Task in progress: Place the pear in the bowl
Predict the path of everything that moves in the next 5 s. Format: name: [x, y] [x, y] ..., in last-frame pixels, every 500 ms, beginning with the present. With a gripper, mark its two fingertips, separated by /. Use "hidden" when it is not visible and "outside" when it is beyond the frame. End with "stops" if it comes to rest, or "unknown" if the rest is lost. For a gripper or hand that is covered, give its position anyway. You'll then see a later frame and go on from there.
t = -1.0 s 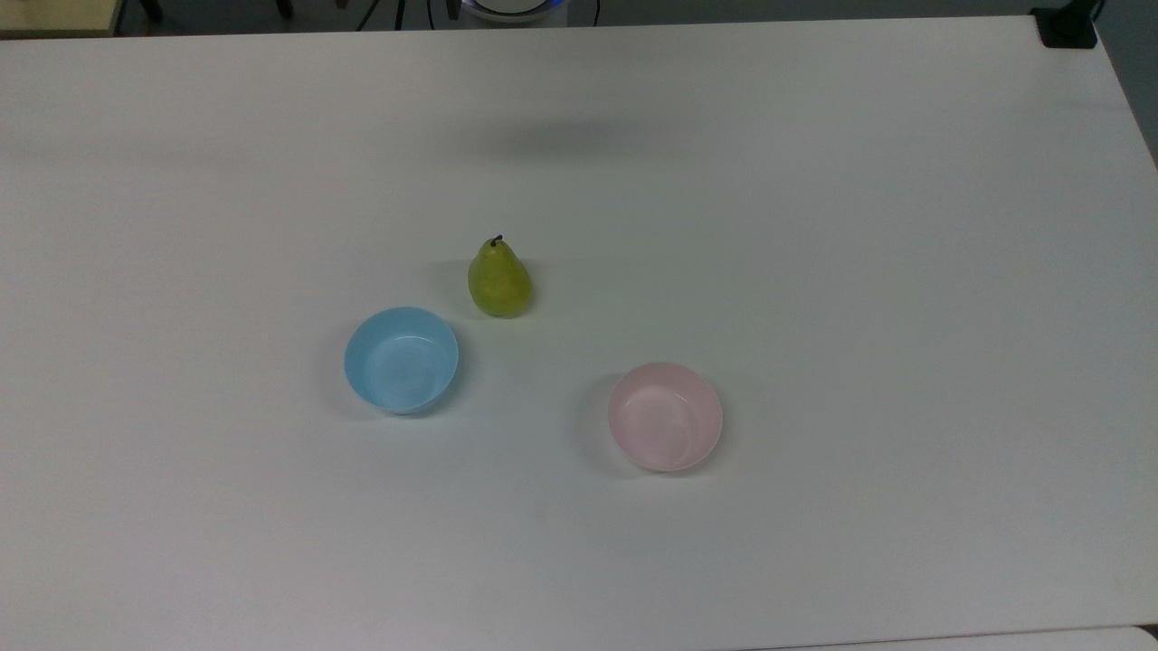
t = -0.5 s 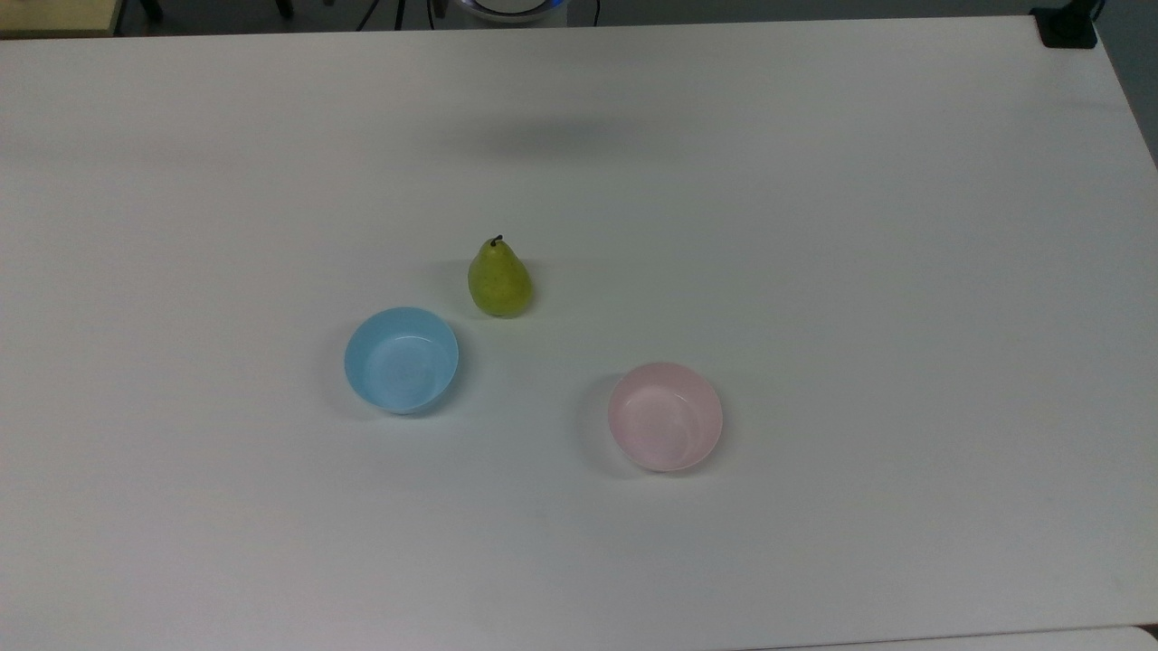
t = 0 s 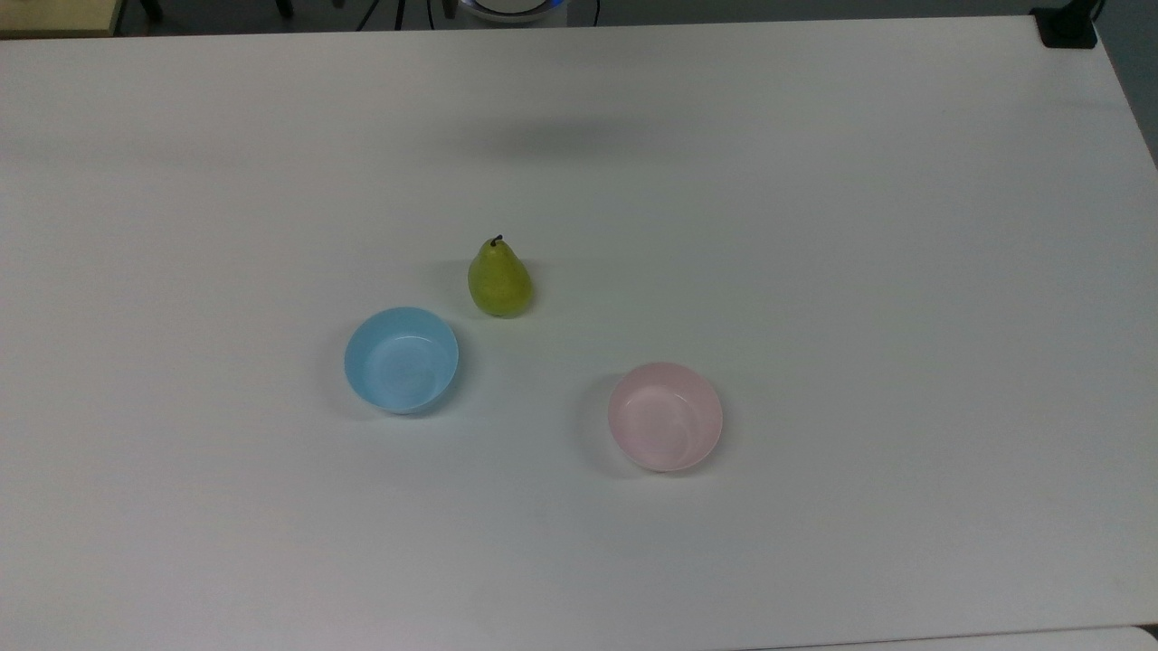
green pear: [499, 280] [499, 280] [499, 280] [499, 280] [498, 282] [499, 275] [549, 267] [637, 340] [676, 404] [680, 425] [680, 429]
gripper: outside/[449, 4] [429, 72]/[529, 75] [476, 208]/[565, 207] [464, 268]/[544, 266] [461, 278]/[532, 275] [469, 277]/[525, 275] [509, 263]/[574, 259] [615, 345]/[683, 345] [647, 412]/[709, 415] [634, 408]/[724, 413] [529, 237]/[628, 252]

